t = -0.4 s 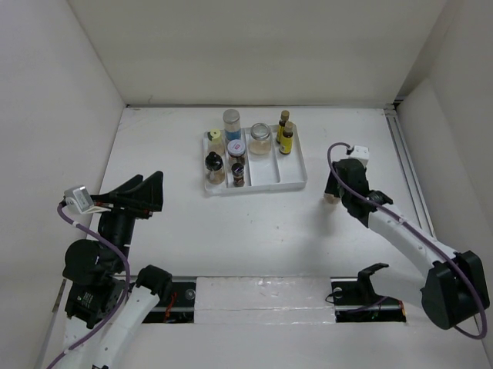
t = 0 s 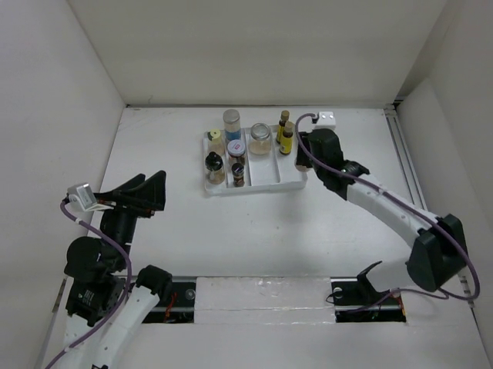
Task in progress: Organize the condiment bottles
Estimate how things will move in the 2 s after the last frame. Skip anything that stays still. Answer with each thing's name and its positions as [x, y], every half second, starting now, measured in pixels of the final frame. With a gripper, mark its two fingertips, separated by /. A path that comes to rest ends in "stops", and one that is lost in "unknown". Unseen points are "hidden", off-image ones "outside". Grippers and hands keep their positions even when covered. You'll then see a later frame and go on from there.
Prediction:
pink-capped spice bottle: [303, 159] [289, 168] stops
robot's left gripper: [145, 171]/[162, 168] [157, 168]/[180, 165] [162, 167]/[186, 164] stops
robot's right gripper: [301, 149]/[316, 149] [284, 161]/[298, 158] [282, 147]/[308, 144] [342, 148]/[372, 151] [340, 159]/[370, 161]

